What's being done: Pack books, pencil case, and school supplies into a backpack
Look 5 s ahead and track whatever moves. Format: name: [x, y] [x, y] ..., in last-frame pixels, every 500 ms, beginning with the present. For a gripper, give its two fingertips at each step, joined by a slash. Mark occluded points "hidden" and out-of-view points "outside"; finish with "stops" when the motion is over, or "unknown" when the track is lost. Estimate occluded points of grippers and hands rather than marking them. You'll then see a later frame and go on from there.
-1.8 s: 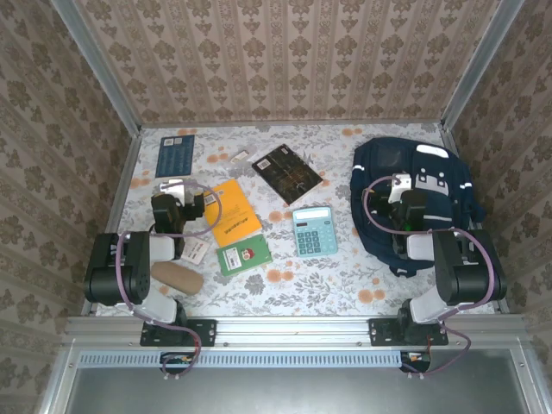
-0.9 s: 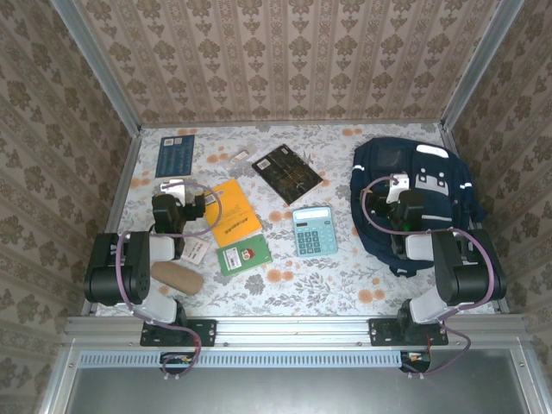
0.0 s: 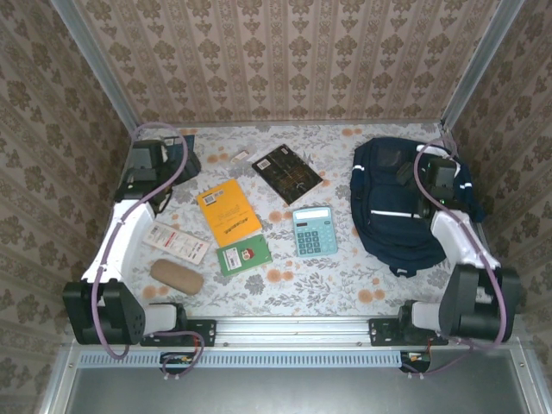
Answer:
navy blue backpack: [413, 202] [401, 200] [366, 197] [337, 195] [337, 194] [337, 190] [337, 186] [335, 181] stops
black book: [287, 174] [287, 174] [267, 171] [251, 169] [251, 169] [251, 168] [250, 167] [248, 164] stops
light blue calculator: [315, 231] [315, 231] [287, 237] [265, 241] stops
green booklet: [244, 255] [244, 255] [234, 261] [227, 265] stops
small white eraser: [240, 157] [240, 157] [224, 149] [212, 143] stops
left gripper: [200, 169]/[191, 154] [240, 175]/[237, 158] [267, 188]/[265, 170] [292, 199]/[292, 181] [307, 203]/[307, 190] [308, 207]/[305, 193] [309, 211]/[303, 197] [295, 195]/[292, 184] [289, 185]/[289, 175] [322, 205]/[316, 190] [318, 206]/[312, 194]
right gripper: [397, 179]/[405, 165] [369, 180]/[376, 168] [350, 177]/[357, 164] [341, 180]/[348, 166] [363, 202]/[370, 188] [367, 204]/[373, 190] [370, 206]/[377, 192] stops

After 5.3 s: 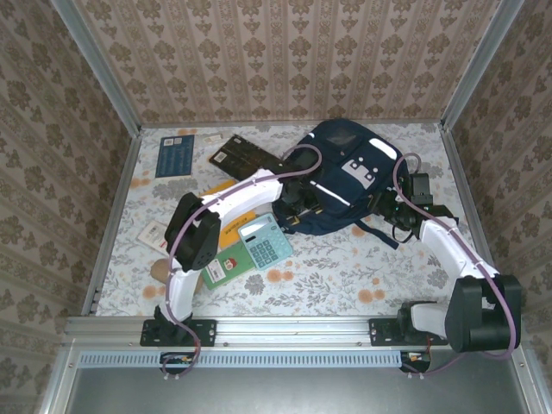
navy blue backpack: [338, 178] [341, 167] [342, 160] [340, 158] [338, 158] [338, 157] [338, 158] [341, 159] [341, 162] [339, 167] [335, 169]
left gripper: [321, 210]/[313, 198] [311, 193]/[308, 184] [303, 181]/[304, 174] [299, 177]/[302, 170] [298, 175]/[300, 168] [297, 174]/[299, 167] [296, 175]/[298, 168] [297, 179]/[299, 173] [299, 183]/[300, 174] [293, 189]/[290, 175] [292, 210]/[291, 192]
right gripper: [368, 209]/[375, 193] [363, 214]/[369, 198] [359, 215]/[364, 199] [355, 213]/[360, 197] [354, 210]/[359, 196] [353, 207]/[358, 195] [352, 205]/[356, 193] [342, 205]/[346, 192] [320, 209]/[322, 196] [307, 212]/[307, 199] [306, 209]/[307, 197]

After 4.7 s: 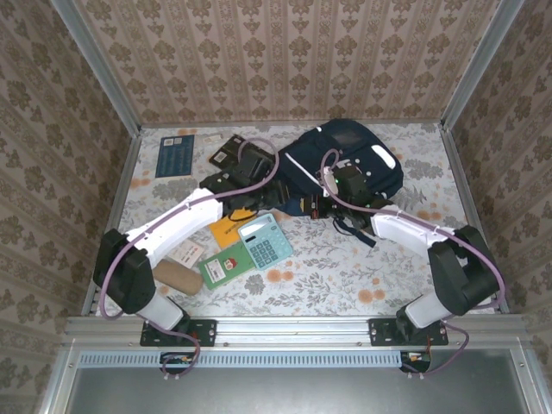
navy blue backpack: [337, 168] [334, 169] [333, 169] [333, 169] [333, 169] [333, 170] [338, 171] [347, 172] [359, 173] [367, 174] [367, 174]
left gripper: [287, 202]/[284, 185] [296, 215]/[295, 196] [301, 220]/[303, 201] [305, 218]/[308, 203] [305, 217]/[309, 204] [307, 219]/[310, 207] [304, 218]/[307, 207] [303, 212]/[306, 202] [307, 205]/[308, 195] [311, 199]/[311, 191] [315, 199]/[315, 191]
right gripper: [301, 211]/[302, 198] [310, 208]/[310, 195] [317, 207]/[319, 194] [325, 208]/[328, 193] [327, 213]/[332, 202] [325, 218]/[329, 210] [330, 215]/[333, 209] [342, 212]/[345, 207] [356, 214]/[359, 210] [367, 216]/[370, 211] [367, 216]/[369, 211]

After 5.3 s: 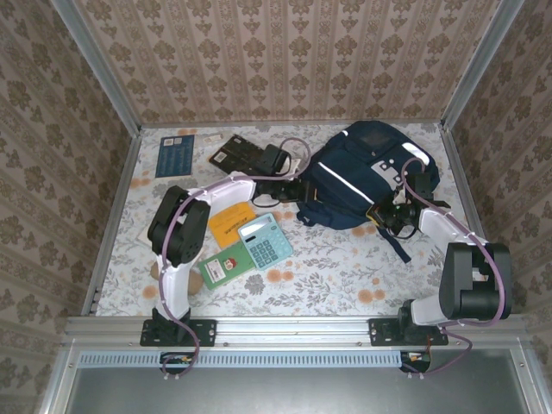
navy blue backpack: [367, 174] [367, 174] [367, 175] [367, 175] [367, 175] [367, 175] [367, 175] [366, 174] [361, 168] [349, 169] [349, 170]
left gripper: [317, 199]/[317, 191] [316, 203]/[316, 195] [316, 206]/[316, 201] [315, 206]/[315, 201] [314, 206]/[314, 201] [313, 205]/[313, 201] [311, 206]/[311, 202] [307, 204]/[307, 201] [303, 199]/[304, 196] [319, 213]/[320, 209] [321, 216]/[323, 212]
right gripper: [367, 216]/[369, 211] [367, 216]/[369, 211] [367, 216]/[369, 211] [367, 216]/[369, 212] [367, 216]/[369, 212] [367, 216]/[369, 212] [366, 216]/[369, 212] [367, 214]/[369, 210] [373, 198]/[376, 194] [375, 186]/[379, 179] [349, 220]/[355, 210]

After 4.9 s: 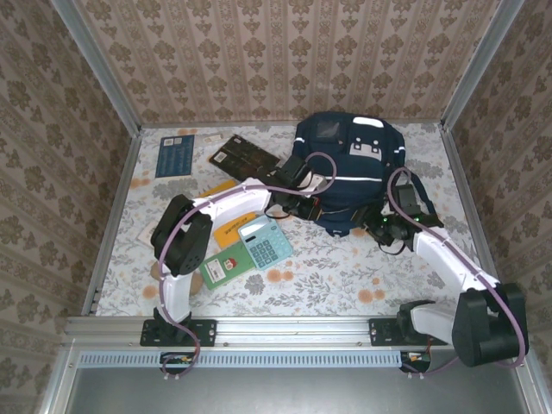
left gripper: [320, 215]/[322, 211] [325, 221]/[327, 217] [329, 229]/[332, 224] [328, 227]/[330, 223] [327, 225]/[329, 221] [318, 213]/[320, 209] [303, 191]/[304, 188] [297, 183]/[298, 180] [281, 179]/[281, 174] [260, 178]/[258, 169] [242, 172]/[239, 160]
right gripper: [352, 220]/[358, 210] [344, 219]/[350, 209] [343, 216]/[349, 207] [344, 214]/[349, 207] [344, 212]/[348, 206] [351, 211]/[354, 206] [362, 210]/[365, 206] [362, 212]/[364, 207] [349, 210]/[352, 203] [329, 205]/[331, 195] [310, 200]/[311, 188]

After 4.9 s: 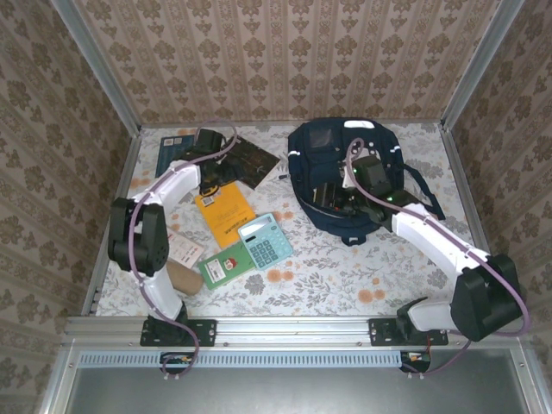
navy blue backpack: [346, 178] [346, 178] [348, 178] [354, 178] [354, 178] [355, 178] [360, 181] [364, 183] [364, 183] [364, 183] [370, 180]
black book: [245, 161] [246, 161] [252, 164] [264, 173] [263, 175] [264, 177] [268, 184] [271, 187] [271, 187] [274, 185] [280, 178]
yellow book: [227, 214] [227, 214] [227, 214] [226, 215] [224, 219] [222, 221] stops
left gripper: [242, 177]/[240, 166] [243, 154]/[239, 143] [258, 150]/[253, 138] [267, 166]/[267, 154] [262, 172]/[263, 159] [259, 181]/[260, 169] [260, 177]/[258, 164] [260, 179]/[254, 166] [262, 181]/[257, 168] [265, 177]/[258, 164] [267, 165]/[260, 154]
right gripper: [313, 202]/[315, 190] [299, 194]/[300, 181] [297, 194]/[298, 180] [293, 185]/[294, 170] [277, 170]/[279, 157] [280, 180]/[281, 167] [281, 185]/[281, 172] [280, 177]/[281, 163] [281, 185]/[281, 171] [287, 183]/[287, 170] [293, 181]/[293, 169]

